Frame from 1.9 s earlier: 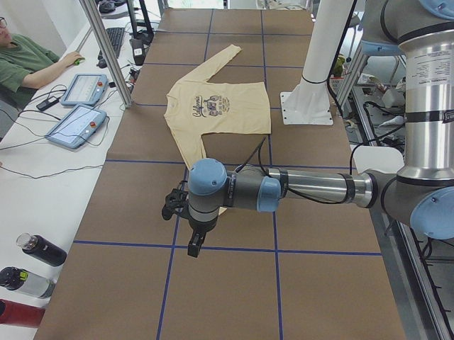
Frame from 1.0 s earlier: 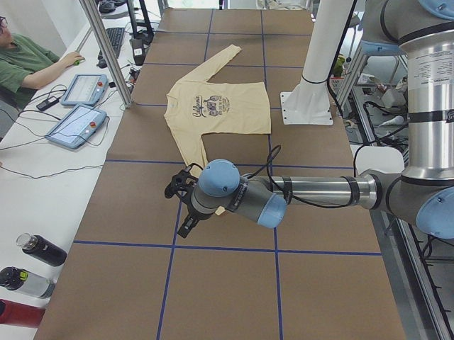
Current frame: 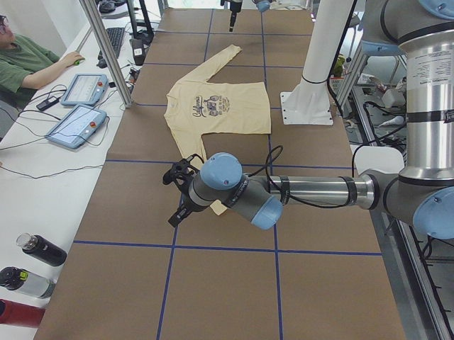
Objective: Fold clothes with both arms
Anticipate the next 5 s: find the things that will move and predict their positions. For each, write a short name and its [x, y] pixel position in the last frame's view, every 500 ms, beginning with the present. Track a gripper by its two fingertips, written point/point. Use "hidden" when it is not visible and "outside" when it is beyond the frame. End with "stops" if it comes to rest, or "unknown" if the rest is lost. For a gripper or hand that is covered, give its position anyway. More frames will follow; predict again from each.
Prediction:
robot's right gripper: [231, 32]/[232, 26] [230, 40]/[230, 35] [228, 44]/[228, 41] [230, 45]/[230, 43] [232, 46]/[232, 44] [231, 45]/[231, 45] [221, 40]/[221, 40] [204, 47]/[204, 47] [188, 64]/[188, 64] [180, 84]/[180, 84] [179, 96]/[184, 93]

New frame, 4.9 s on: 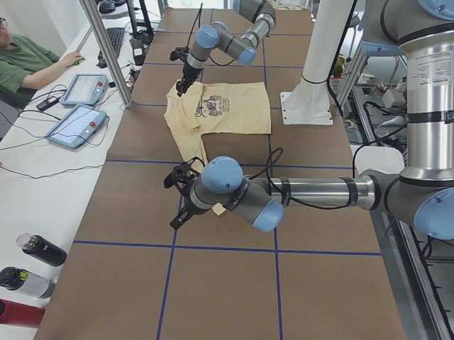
pale yellow long-sleeved shirt: [211, 122] [211, 122] [211, 122] [211, 122] [211, 122] [211, 122] [211, 122] [211, 121] [211, 119] [211, 116] [212, 112]
robot's left gripper: [177, 223]/[195, 203] [163, 213]/[182, 194] [171, 200]/[189, 184] [192, 198]/[208, 183] [206, 204]/[221, 191] [218, 205]/[231, 194] [225, 205]/[232, 199] [224, 201]/[224, 201] [213, 172]/[213, 172] [198, 123]/[199, 123] [192, 91]/[192, 91]
robot's right gripper: [180, 95]/[183, 93] [172, 89]/[182, 81] [179, 68]/[185, 60] [193, 41]/[195, 34] [203, 29]/[203, 23] [205, 28]/[205, 22] stops

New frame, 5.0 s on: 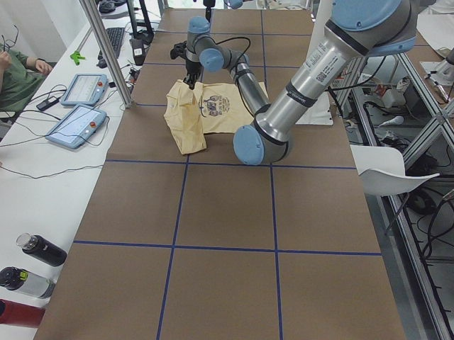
robot's left gripper: [192, 89]/[192, 89] [189, 70]/[189, 70] [198, 66]/[198, 65] [200, 65]/[202, 57] [205, 80]/[210, 68] [217, 101]/[224, 89] [237, 120]/[243, 107] [259, 134]/[262, 120] [266, 132]/[268, 124] stops
robot's right gripper: [207, 28]/[208, 22] [207, 28]/[208, 22] [207, 28]/[208, 22] [207, 28]/[207, 22] [209, 28]/[211, 23] [223, 43]/[226, 37] [240, 59]/[243, 53] [248, 62]/[251, 56] stops

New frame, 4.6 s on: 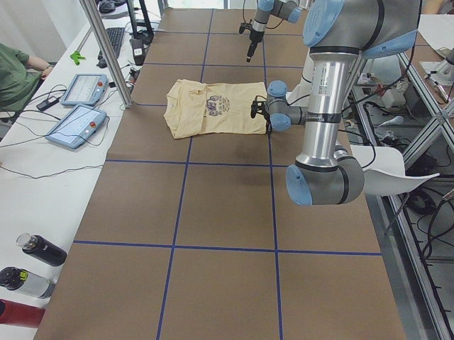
robot's left gripper: [267, 133]/[268, 126] [267, 134]/[268, 127] [267, 134]/[268, 128] [268, 134]/[269, 129] [270, 130]/[270, 130] [271, 127]/[271, 127] [271, 124]/[271, 124] [271, 123]/[271, 123] stops
robot's right gripper: [248, 62]/[251, 56] [248, 62]/[251, 56] [248, 62]/[251, 56] [248, 62]/[251, 56] [249, 62]/[252, 56] [254, 67]/[258, 62] [264, 78]/[267, 75] [265, 80]/[267, 79] [263, 80]/[265, 78] stops

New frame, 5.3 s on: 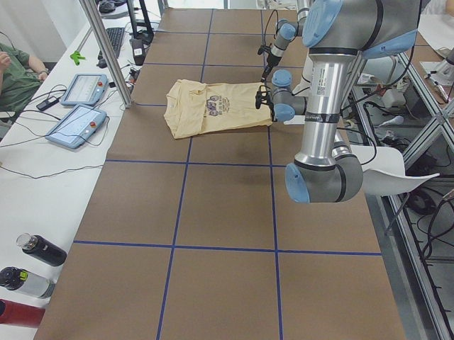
pale yellow long-sleeved shirt: [216, 107] [216, 107] [216, 107] [218, 104] [228, 101] [233, 100] [225, 106] [221, 108] stops
robot's left gripper: [273, 120]/[273, 119] [273, 120]/[273, 120] [273, 120]/[273, 119] [274, 117]/[274, 117] [291, 94]/[291, 94] [271, 90]/[271, 90] [229, 99]/[229, 99] [211, 110]/[211, 110] [205, 121]/[207, 116] [210, 127]/[216, 114] [238, 133]/[242, 119]
robot's right gripper: [262, 82]/[263, 80] [262, 84]/[263, 82] [261, 84]/[261, 83] [260, 77]/[260, 77] [274, 52]/[274, 52] [257, 49]/[257, 49] [224, 53]/[224, 53] [205, 65]/[205, 65] [197, 69]/[201, 66] [193, 64]/[200, 59] [194, 63]/[200, 57]

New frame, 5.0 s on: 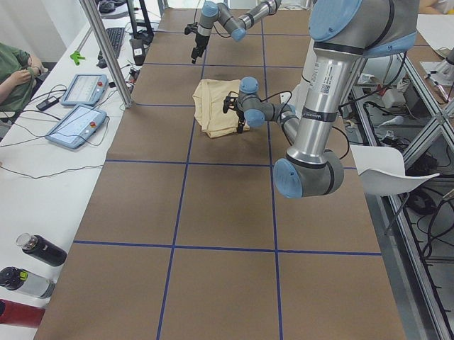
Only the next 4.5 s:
pale yellow long-sleeved shirt: [221, 108] [221, 108] [220, 108] [218, 108] [208, 113] [198, 118] stops
robot's left gripper: [239, 132]/[243, 119] [244, 129]/[245, 123] [247, 127]/[247, 126] [238, 130]/[238, 130] [202, 141]/[202, 140] [168, 134]/[168, 134] [159, 131]/[163, 127] [163, 133]/[174, 122] stops
robot's right gripper: [194, 63]/[200, 57] [194, 63]/[200, 57] [194, 63]/[200, 57] [194, 64]/[200, 58] [194, 65]/[200, 58] [194, 65]/[200, 59] [193, 66]/[200, 60] [194, 84]/[201, 78] [204, 96]/[208, 92] [209, 99]/[211, 97]

